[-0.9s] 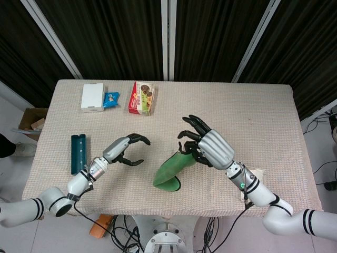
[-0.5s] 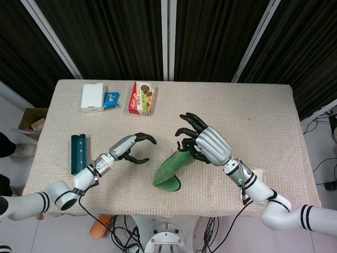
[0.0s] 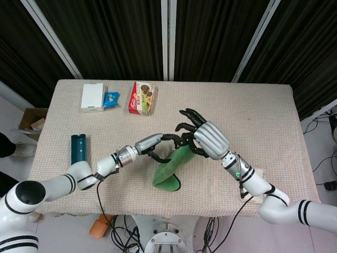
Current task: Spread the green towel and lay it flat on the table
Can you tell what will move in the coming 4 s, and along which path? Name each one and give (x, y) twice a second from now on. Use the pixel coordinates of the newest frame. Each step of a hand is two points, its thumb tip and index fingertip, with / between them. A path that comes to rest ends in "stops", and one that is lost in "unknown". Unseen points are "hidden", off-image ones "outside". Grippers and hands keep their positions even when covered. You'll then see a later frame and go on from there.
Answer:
green towel with dark grey back: (173, 169) (173, 168) (173, 167) (168, 159) (161, 141) (153, 120) (154, 144) (155, 151) (156, 155)
left robot hand: (171, 160)/(177, 147) (168, 164)/(181, 145) (163, 168)/(173, 156) (147, 156)/(152, 148) (127, 136)/(130, 130) (109, 123)/(110, 116) (112, 155)/(114, 148) (114, 171)/(117, 164) (115, 177)/(118, 170)
right robot hand: (185, 144)/(182, 142) (186, 142)/(182, 141) (186, 140)/(182, 140) (188, 131)/(184, 130) (188, 117)/(184, 115) (185, 111)/(181, 107) (185, 147)/(180, 140) (185, 167)/(181, 162) (184, 176)/(180, 172)

